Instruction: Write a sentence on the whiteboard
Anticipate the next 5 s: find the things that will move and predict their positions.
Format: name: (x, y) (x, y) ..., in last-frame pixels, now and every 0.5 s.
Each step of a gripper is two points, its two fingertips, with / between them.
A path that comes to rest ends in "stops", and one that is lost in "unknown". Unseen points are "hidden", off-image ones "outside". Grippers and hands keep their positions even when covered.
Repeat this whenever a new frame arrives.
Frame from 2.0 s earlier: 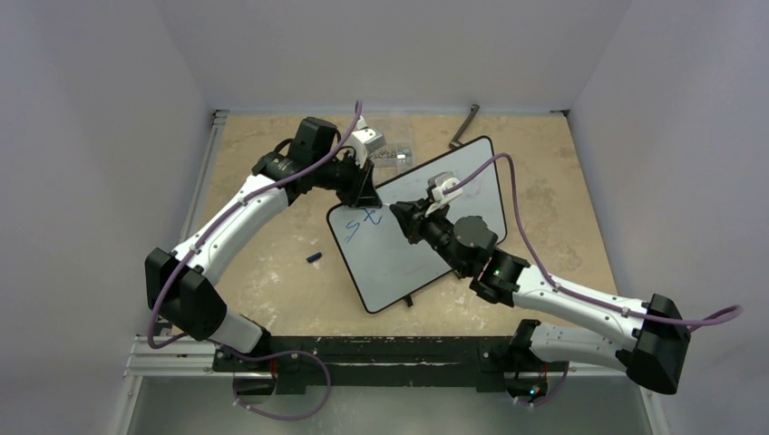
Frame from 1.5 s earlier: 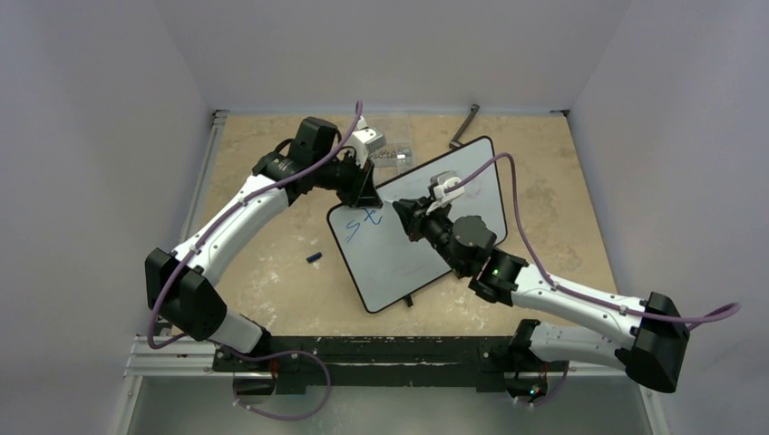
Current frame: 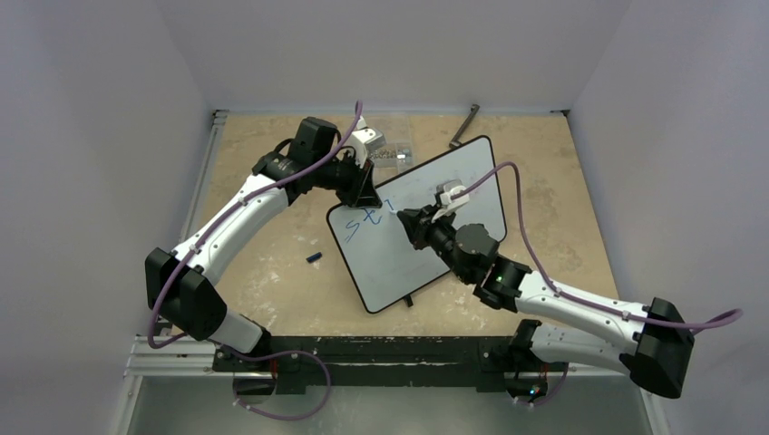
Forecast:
white marker pen: (404, 216) (401, 206) (407, 201) (415, 197) (417, 198) (418, 199) (413, 203) (414, 208) (419, 206) (419, 200) (419, 199)
robot's right gripper: (401, 210)/(404, 209) (397, 198)/(400, 197) (402, 195)/(405, 194) (416, 188)/(420, 187) (418, 194)/(421, 193) (416, 193)/(419, 192) (410, 196)/(414, 194) (412, 205)/(415, 204) (417, 201)/(420, 200) (416, 191)/(419, 190) (425, 190)/(428, 188)

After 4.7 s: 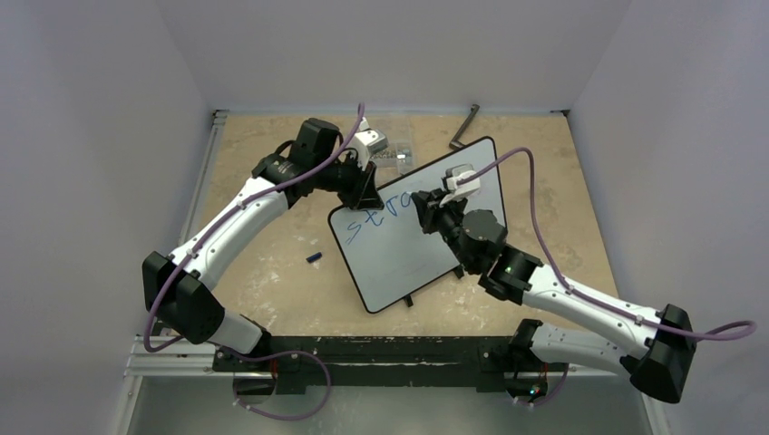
white marker pen: (418, 198) (420, 199) (422, 199) (425, 196) (427, 200) (428, 202) (426, 194) (432, 197) (437, 201) (448, 190) (455, 180)
robot's right gripper: (415, 192)/(419, 191) (423, 189)/(427, 189) (419, 192)/(422, 191) (423, 188)/(427, 187) (426, 197)/(429, 196) (425, 197)/(428, 196) (424, 185)/(427, 184) (431, 184)/(434, 184) (434, 194)/(438, 194) (445, 183)/(449, 183) (457, 171)/(461, 171)

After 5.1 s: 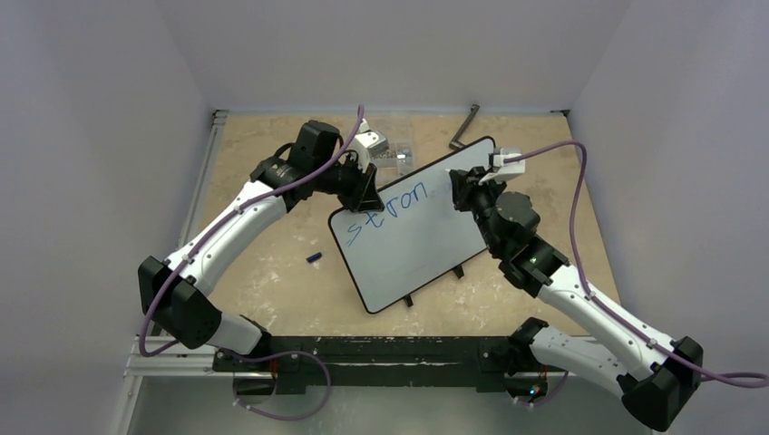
white marker pen: (457, 178) (450, 177) (442, 179) (441, 186) (447, 182) (446, 176) (447, 182) (449, 194) (447, 199) (445, 202) (457, 191)
robot's right gripper: (454, 170)/(458, 169) (448, 170)/(452, 170) (438, 171)/(441, 171) (438, 181)/(441, 180) (445, 177)/(449, 177) (444, 168)/(447, 167) (444, 173)/(448, 173) (446, 190)/(449, 189) (444, 195)/(447, 195) (442, 196)/(445, 196) (453, 185)/(457, 185)

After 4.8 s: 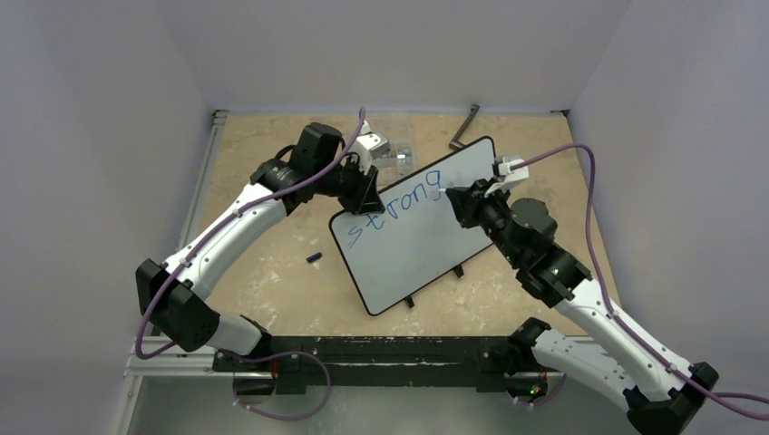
white marker pen: (453, 193) (466, 187) (471, 181) (470, 174) (465, 169) (461, 173) (461, 181) (464, 176) (465, 166) (467, 173) (470, 172)
robot's right gripper: (450, 188)/(453, 187) (467, 179)/(470, 179) (469, 176)/(473, 176) (471, 167)/(474, 167) (463, 163)/(466, 163) (457, 168)/(460, 168) (459, 177)/(463, 177) (464, 170)/(467, 170) (464, 161)/(467, 161) (464, 171)/(468, 171) (468, 177)/(472, 177)

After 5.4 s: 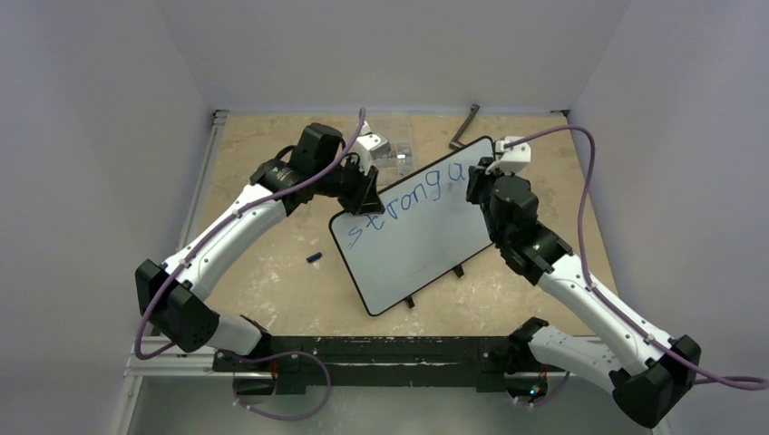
white marker pen: (473, 172) (475, 168) (477, 164) (482, 158) (483, 152) (476, 148) (474, 148) (474, 156) (476, 167) stops
robot's right gripper: (473, 166)/(477, 166) (470, 160)/(474, 160) (473, 158)/(477, 158) (482, 153)/(486, 153) (484, 145)/(488, 146) (476, 143)/(480, 143) (474, 143)/(478, 143) (474, 155)/(477, 155) (474, 162)/(478, 162) (478, 167)/(481, 167) (481, 165)/(485, 166)

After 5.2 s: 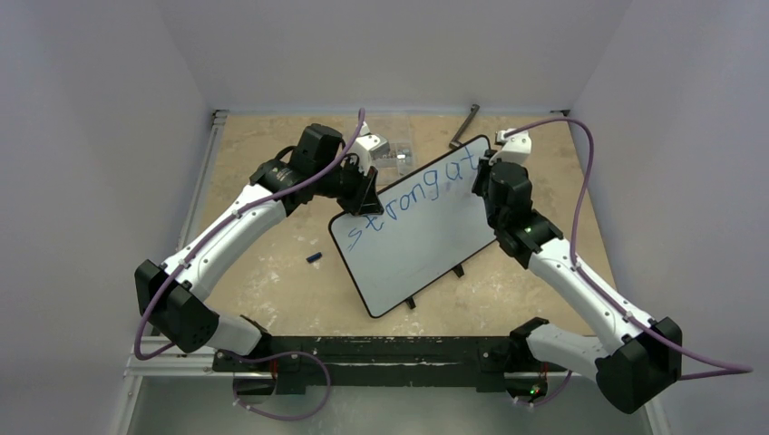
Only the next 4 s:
white marker pen: (483, 165) (469, 180) (454, 196) (436, 214) (411, 236) (391, 254) (378, 262) stops
robot's right gripper: (482, 163)/(486, 164) (489, 163)/(492, 163) (461, 186)/(465, 186) (433, 210)/(436, 209) (407, 237)/(410, 235) (388, 248)/(390, 245) (373, 259)/(375, 256) stops

